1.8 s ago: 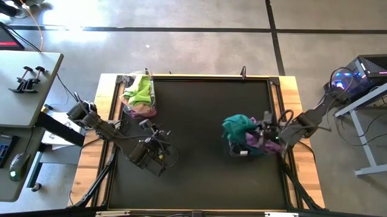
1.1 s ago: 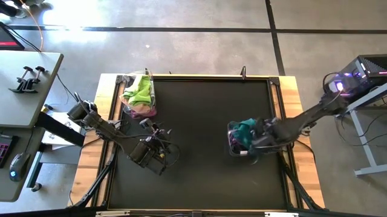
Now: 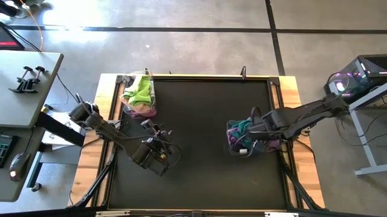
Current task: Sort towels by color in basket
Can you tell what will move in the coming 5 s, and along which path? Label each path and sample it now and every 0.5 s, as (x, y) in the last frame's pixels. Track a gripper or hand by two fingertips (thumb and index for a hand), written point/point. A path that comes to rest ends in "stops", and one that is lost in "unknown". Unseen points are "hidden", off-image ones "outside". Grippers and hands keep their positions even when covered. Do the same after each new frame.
right gripper: (243, 129)/(244, 137) (241, 129)/(242, 138) (236, 133)/(237, 140) (234, 132)/(235, 140) (233, 132)/(234, 140) (228, 133)/(229, 142) (220, 136)/(220, 145) (216, 134)/(215, 142) (222, 125)/(221, 132) (230, 120)/(229, 127) (237, 129)/(240, 136)

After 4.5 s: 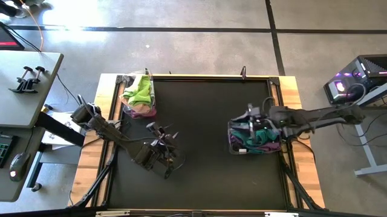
left gripper: (171, 125)/(178, 133) (160, 123)/(171, 128) (153, 111)/(164, 115) (154, 97)/(160, 99) (151, 102)/(154, 104) (148, 115)/(150, 118) (151, 121)/(152, 123) (152, 124)/(152, 126) stops
right gripper: (230, 119)/(230, 127) (237, 129)/(241, 137) (242, 134)/(247, 141) (243, 133)/(248, 140) (243, 131)/(247, 139) (243, 131)/(246, 137) (242, 130)/(244, 134) (242, 130)/(242, 132) stops

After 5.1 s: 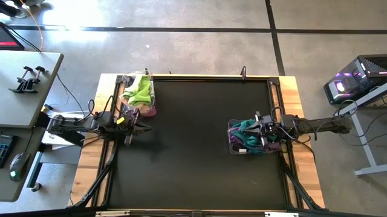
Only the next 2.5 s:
human hand: outside outside outside (17, 193)/(6, 181) (20, 169)/(13, 155) (23, 169)/(16, 155)

